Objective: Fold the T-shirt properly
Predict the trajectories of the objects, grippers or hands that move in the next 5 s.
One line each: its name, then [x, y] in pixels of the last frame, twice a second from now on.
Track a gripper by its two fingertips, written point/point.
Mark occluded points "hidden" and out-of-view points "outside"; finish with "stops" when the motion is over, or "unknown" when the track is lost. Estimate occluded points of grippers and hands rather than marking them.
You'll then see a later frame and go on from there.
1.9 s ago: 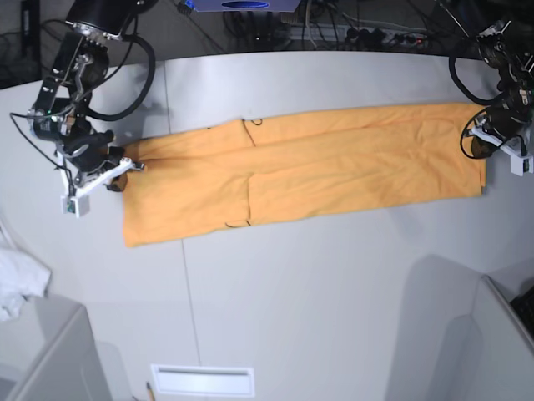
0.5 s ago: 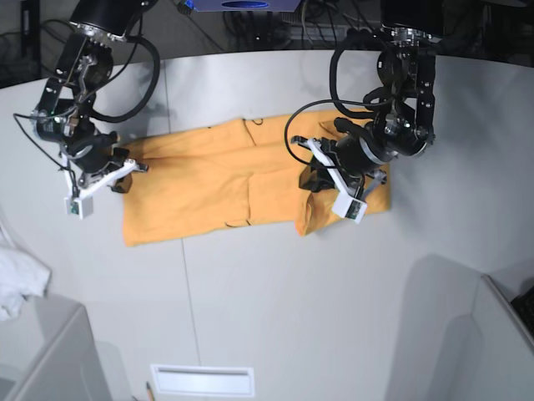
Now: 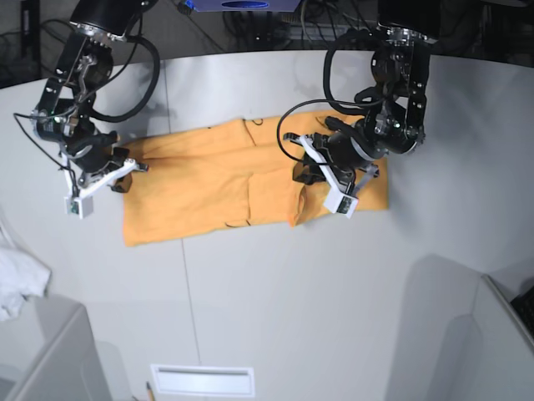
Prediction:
orange T-shirt: [256, 174] [256, 174] [256, 174] [256, 174] [256, 174] [256, 174] [256, 174] [235, 189] [245, 196] [264, 200] [281, 202]
robot's left gripper: [295, 178]/[293, 177] [296, 180]/[294, 180] [296, 181]/[294, 180] [273, 188]/[237, 174] [391, 164]/[391, 164] [454, 134]/[454, 134] [396, 145]/[396, 145] [352, 187]/[352, 187] [357, 201]/[356, 201] [411, 175]/[411, 175] [419, 163]/[419, 163]
robot's right gripper: [123, 195]/[123, 195] [123, 196]/[123, 196] [122, 198]/[122, 198] [123, 198]/[122, 198] [149, 227]/[117, 214] [138, 212]/[115, 196] [156, 202]/[137, 193] [127, 205]/[125, 204] [129, 241]/[127, 240] [223, 243]/[221, 242] [292, 234]/[290, 234]

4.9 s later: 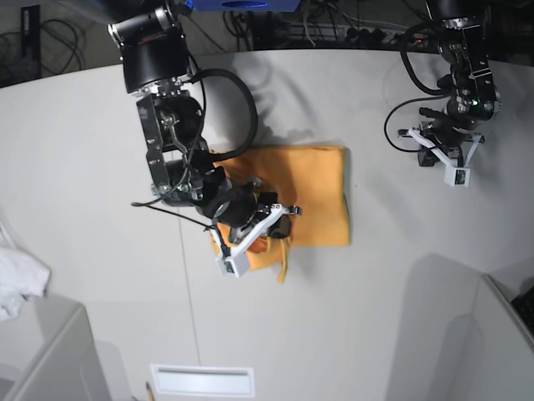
orange T-shirt: [279, 203] [291, 200] [302, 198] [309, 196] [307, 196] [305, 195] [308, 195] [313, 194] stops
robot's left gripper: [419, 165]/[419, 165] [418, 158]/[418, 158] [415, 151]/[415, 151] [367, 178]/[366, 178] [362, 174]/[362, 174] [434, 144]/[434, 144] [482, 118]/[482, 118] [483, 122]/[483, 122] [483, 118]/[483, 118] stops
robot's right gripper: [283, 238]/[281, 238] [333, 217]/[331, 217] [330, 218]/[327, 218] [350, 221]/[347, 221] [350, 225]/[348, 225] [345, 211]/[343, 211] [376, 196]/[350, 201] [421, 201]/[401, 213] [284, 220]/[284, 220] [306, 199]/[305, 199] [393, 142]/[392, 142]

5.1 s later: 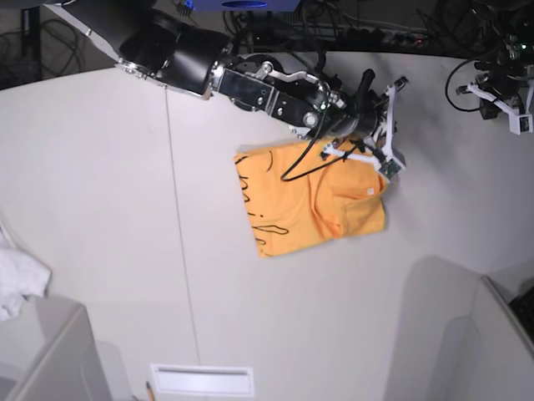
robot's left gripper: [483, 117]/[482, 117] [512, 108]/[512, 109] [504, 107]/[504, 107] [504, 107]/[504, 107] [504, 110]/[504, 110] [454, 145]/[453, 145] [377, 178]/[377, 178] [356, 195]/[356, 195] [376, 235]/[376, 235] [318, 191]/[317, 191] [346, 183]/[346, 183]
robot's right gripper: [392, 139]/[392, 139] [338, 205]/[337, 205] [323, 204]/[323, 204] [321, 200]/[321, 200] [364, 243]/[364, 243] [340, 229]/[340, 229] [268, 197]/[267, 197] stops

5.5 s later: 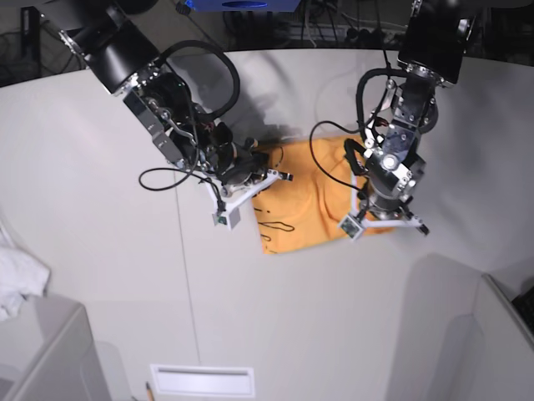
orange T-shirt: [321, 193] [323, 193] [324, 193] [324, 193] [324, 193] [328, 190] [305, 171] [261, 150] [244, 129] [234, 145] [228, 156]
robot's left gripper: [373, 210]/[373, 210] [417, 224]/[417, 224] [443, 169]/[443, 169] [444, 168]/[419, 168] [395, 185]/[367, 192] [364, 173]/[362, 174] [349, 176]/[346, 174] [298, 178]/[297, 174] [267, 172]/[268, 168] [244, 190]/[244, 186] [236, 197]/[237, 193]
robot's right gripper: [265, 190]/[264, 190] [266, 191]/[266, 191] [289, 188]/[289, 188] [275, 185]/[275, 185] [276, 184]/[276, 184] [265, 189]/[265, 189] [194, 191]/[194, 191] [110, 164]/[110, 164] [106, 147]/[106, 147] [109, 144]/[109, 144] [110, 148]/[110, 148]

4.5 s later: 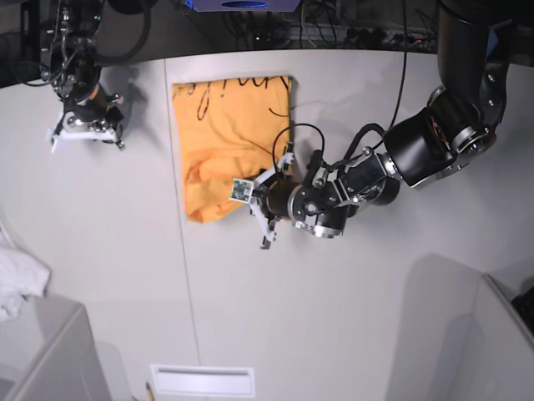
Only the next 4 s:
orange T-shirt: [234, 145] [228, 156] [224, 166] [224, 170] stops
robot's left gripper: [244, 190]/[244, 186] [236, 197]/[237, 193] [235, 209]/[236, 205] [224, 283]/[224, 237] [311, 254]/[311, 254] [337, 144]/[337, 143] [353, 16]/[353, 16] outside outside
robot's right gripper: [109, 144]/[109, 144] [110, 148]/[110, 148] [110, 154]/[110, 154] [121, 152]/[121, 152] [102, 161]/[102, 161] [96, 139]/[96, 139] [102, 36]/[102, 36] outside outside

